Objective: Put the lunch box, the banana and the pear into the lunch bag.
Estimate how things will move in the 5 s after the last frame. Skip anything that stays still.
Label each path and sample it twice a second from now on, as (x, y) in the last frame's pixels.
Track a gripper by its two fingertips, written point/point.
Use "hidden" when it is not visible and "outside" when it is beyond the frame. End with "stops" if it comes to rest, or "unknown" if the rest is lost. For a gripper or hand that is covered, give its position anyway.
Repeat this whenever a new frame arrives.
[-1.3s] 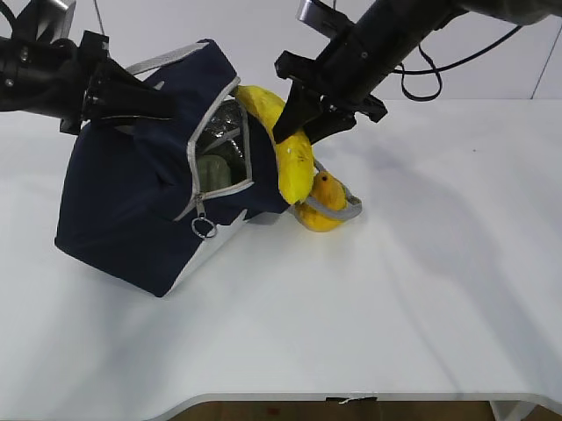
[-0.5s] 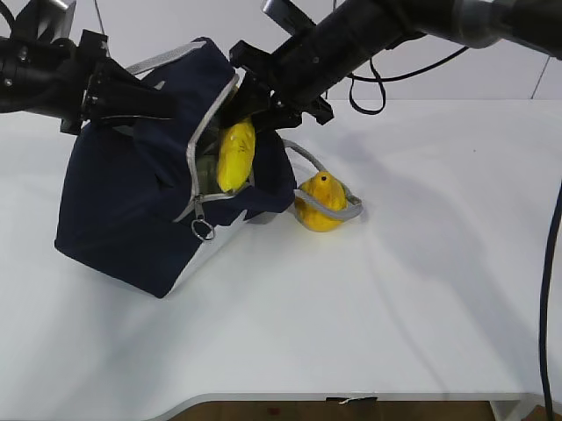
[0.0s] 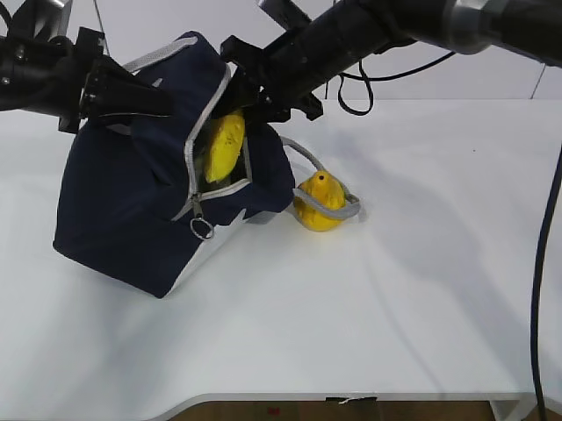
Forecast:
yellow banana: (223, 136) (218, 138) (213, 140) (207, 142) stops
robot's right gripper: (216, 112)/(233, 121) (194, 109)/(221, 122) (189, 115)/(225, 132) (232, 100)/(265, 111) (282, 94)/(318, 94) (305, 134)/(342, 132) (306, 168)/(344, 159) (304, 164)/(342, 154) (302, 187)/(338, 177) stops

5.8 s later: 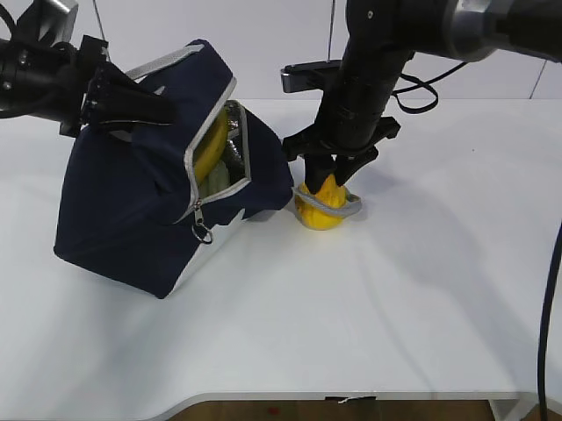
navy lunch bag: (165, 175) (165, 175) (164, 175) (147, 177) (145, 176) (143, 175) (141, 174) (142, 174) (144, 173) stops
yellow banana: (206, 145) (206, 145) (206, 146) (186, 157) (183, 157) (181, 156) (178, 155) (184, 151) (190, 147) (194, 144) (196, 143)
yellow pear: (321, 200) (321, 201) (315, 173) (255, 168) (233, 157) (213, 146) (193, 135) (182, 144) (173, 161) (168, 172) (168, 172)
robot's left gripper: (178, 119)/(178, 118) (178, 119)/(178, 118) (178, 119)/(178, 118) (166, 117)/(166, 116) (147, 112)/(148, 111) (134, 110)/(135, 109) stops
robot's right gripper: (310, 187)/(333, 180) (314, 185)/(331, 180) (310, 157)/(327, 152) (255, 148)/(272, 148) (253, 109)/(270, 108) (224, 77)/(242, 81) (200, 106)/(219, 109) (176, 111)/(195, 115) (165, 127)/(202, 133) (176, 80)/(224, 86) (222, 86)/(267, 83)

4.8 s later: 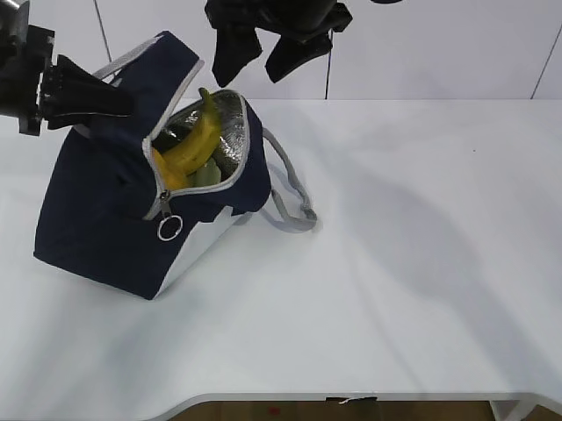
navy lunch bag: (146, 172) (146, 172) (147, 173) (191, 171) (263, 164) (312, 158) (318, 154) (319, 158) stops
yellow pear: (168, 172) (168, 172) (167, 173) (204, 163) (266, 145) (307, 132) (311, 127) hidden hidden hidden hidden
robot's left gripper: (135, 111)/(135, 110) (135, 111)/(135, 110) (135, 114)/(135, 114) (174, 124)/(174, 124) (247, 101)/(247, 100) (280, 102)/(281, 101) (278, 106)/(280, 105) (276, 121)/(291, 102) (230, 105)/(243, 87) (133, 114)/(148, 111) (77, 102)/(96, 102)
robot's right gripper: (220, 77)/(266, 74) (228, 131)/(270, 124) (251, 153)/(257, 152) (266, 125)/(266, 125) (326, 52)/(327, 51) (362, 59)/(362, 59) (369, 54)/(371, 53) (345, 60)/(390, 39) (359, 3)/outside outside (385, 51)/(428, 42)

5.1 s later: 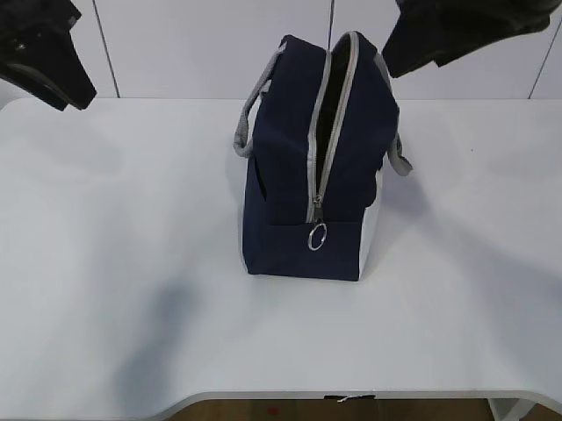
robot's right gripper: (389, 56)/(430, 47) (378, 142)/(413, 126) (363, 180)/(395, 167) (338, 226)/(362, 194) (319, 262)/(343, 236) (311, 259)/(335, 238) (304, 256)/(329, 236) (292, 255)/(316, 233) (303, 253)/(328, 235) (295, 254)/(319, 236) (293, 247)/(314, 231)

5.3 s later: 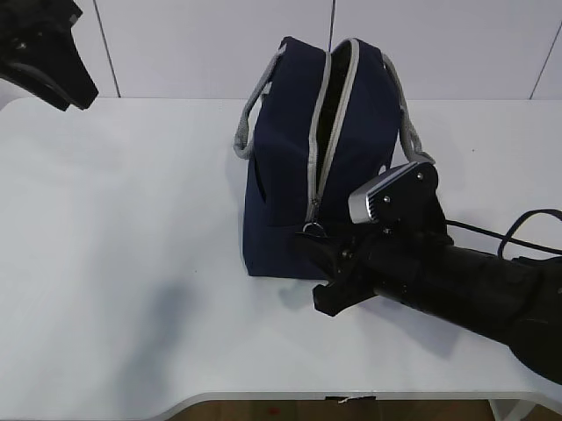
navy lunch bag: (318, 160) (318, 160) (318, 160) (318, 161) (319, 162) (317, 160) (317, 158) (316, 155) (321, 151) (321, 149) (315, 157)
robot's left gripper: (80, 102)/(98, 101) (80, 102)/(98, 101) (80, 102)/(98, 101) (80, 102)/(98, 101) (101, 110)/(119, 109) (114, 126)/(132, 126) (115, 126)/(133, 126) (142, 136)/(161, 137) (208, 152)/(233, 157) (263, 136)/(297, 142) (286, 150)/(290, 151)
robot's right gripper: (295, 244)/(311, 233) (297, 249)/(313, 238) (301, 246)/(314, 237) (310, 243)/(311, 242) (317, 246)/(317, 246) (317, 215)/(317, 215) (317, 146)/(318, 146) (330, 51)/(331, 51) (348, 32)/(348, 32) (341, 20)/(341, 20) (340, 35)/(341, 35)

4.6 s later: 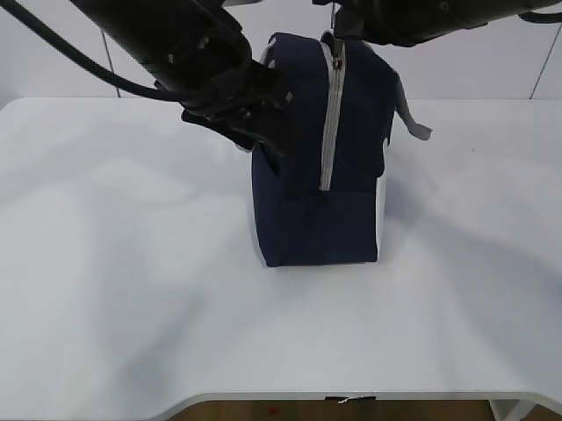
navy lunch bag: (321, 149) (314, 159) (296, 170) (280, 178) (275, 180) (273, 182) (269, 183) (265, 185) (258, 187) (244, 189) (233, 189)
robot's left gripper: (270, 141)/(303, 146) (274, 159)/(275, 159) (242, 173)/(243, 173) (212, 175)/(212, 175) (206, 178)/(206, 178) (203, 182)/(203, 182) (202, 182)/(202, 182) (199, 170)/(199, 170) (182, 161)/(182, 161) (171, 156)/(192, 172) (161, 96)/(200, 122)
robot's right gripper: (340, 24)/(340, 24) (341, 40)/(342, 40) (338, 41)/(339, 42) (335, 18)/(336, 18) (324, 14)/(325, 14) (347, 31)/(347, 31) (348, 49)/(348, 49) (353, 43)/(353, 43) (353, 68)/(354, 68) (336, 52)/(337, 52) (320, 40)/(320, 41)

